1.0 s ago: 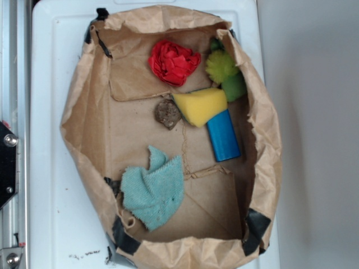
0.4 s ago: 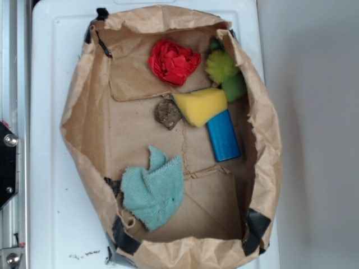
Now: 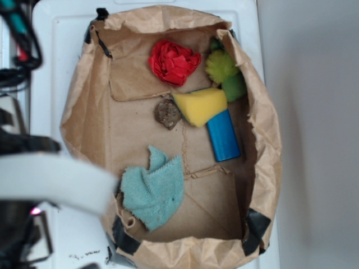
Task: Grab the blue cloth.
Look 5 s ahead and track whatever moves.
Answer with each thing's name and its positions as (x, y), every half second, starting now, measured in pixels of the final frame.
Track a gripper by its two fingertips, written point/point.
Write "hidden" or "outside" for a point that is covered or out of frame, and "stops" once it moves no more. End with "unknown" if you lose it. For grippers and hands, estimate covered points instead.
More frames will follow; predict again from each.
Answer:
black robot gripper: (42, 241)/(11, 115) (125, 234)/(113, 122) (177, 216)/(171, 115) (181, 215)/(175, 128) (182, 213)/(175, 134) (174, 200)/(161, 127) (176, 191)/(155, 122) (170, 205)/(150, 135) (158, 221)/(141, 154) (161, 224)/(149, 160) (156, 217)/(150, 163)

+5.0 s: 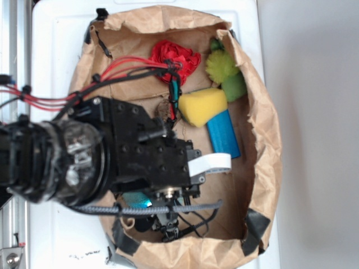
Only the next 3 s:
light blue cloth: (153, 189) (153, 188) (155, 179) (160, 164) hidden hidden hidden
black robot gripper: (156, 217)/(150, 163) (159, 195)/(156, 177) (165, 182)/(163, 171) (165, 167)/(163, 156) (143, 169)/(141, 157) (155, 178)/(154, 166) (157, 180)/(156, 168)

